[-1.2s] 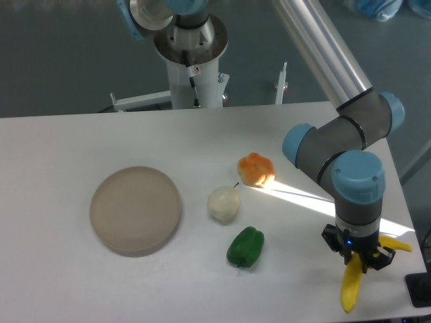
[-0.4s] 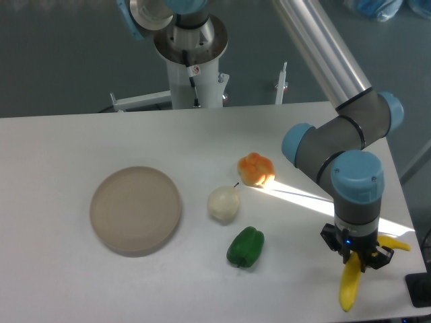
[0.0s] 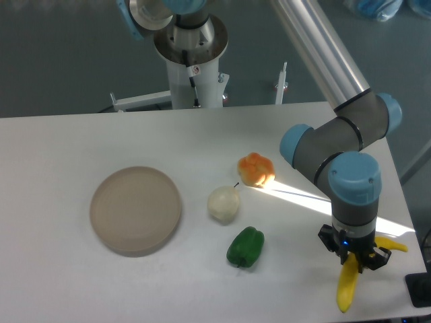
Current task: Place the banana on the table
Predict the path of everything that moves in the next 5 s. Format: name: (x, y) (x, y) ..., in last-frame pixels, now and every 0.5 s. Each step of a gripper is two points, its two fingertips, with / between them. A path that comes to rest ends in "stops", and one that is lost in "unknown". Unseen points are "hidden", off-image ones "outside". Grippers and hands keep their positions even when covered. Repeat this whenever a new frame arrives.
yellow banana: (362, 265) (359, 252) (360, 216) (357, 178) (341, 170) (327, 169) (322, 172) (321, 174) stops
gripper: (362, 267)/(348, 261) (357, 260)/(344, 254) (359, 216)/(347, 210) (358, 181)/(348, 174) (333, 169)/(324, 162) (325, 172)/(315, 166) (320, 174)/(311, 168) (322, 176)/(310, 169) (337, 180)/(308, 164) (365, 191)/(329, 175) (384, 221)/(345, 203)

